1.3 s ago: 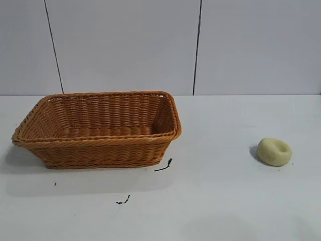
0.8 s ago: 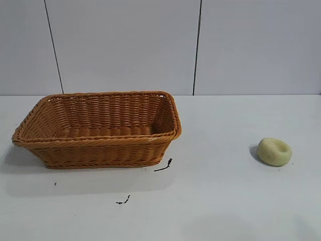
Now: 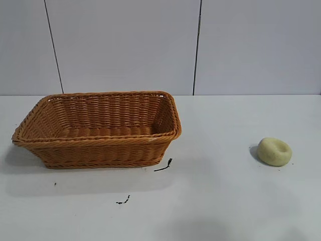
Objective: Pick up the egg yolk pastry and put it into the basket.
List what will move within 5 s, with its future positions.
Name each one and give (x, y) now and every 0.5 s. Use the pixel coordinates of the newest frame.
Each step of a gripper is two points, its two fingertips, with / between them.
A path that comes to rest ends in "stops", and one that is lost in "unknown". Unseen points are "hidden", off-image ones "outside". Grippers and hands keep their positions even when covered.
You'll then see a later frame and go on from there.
pale yellow egg yolk pastry: (274, 152) (274, 152) (274, 152) (274, 152) (275, 152) (279, 126) (253, 66) (181, 42) (127, 90) (115, 128) (113, 133)
black robot gripper: outside outside outside (260, 143)/(305, 139) (261, 157)/(291, 152) (272, 134)/(288, 127) (244, 74)/(262, 65) (173, 51)/(189, 41) (120, 100)/(134, 89) (99, 120)/(126, 109) (109, 82)/(152, 75)

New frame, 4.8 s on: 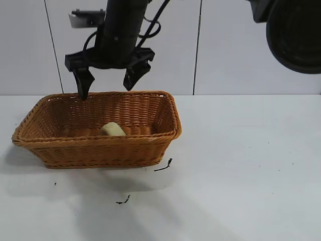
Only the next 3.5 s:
black robot gripper: (83, 100)/(128, 90) (146, 57)/(186, 54) (201, 54)/(242, 52) (255, 51)/(298, 50) outside outside outside outside

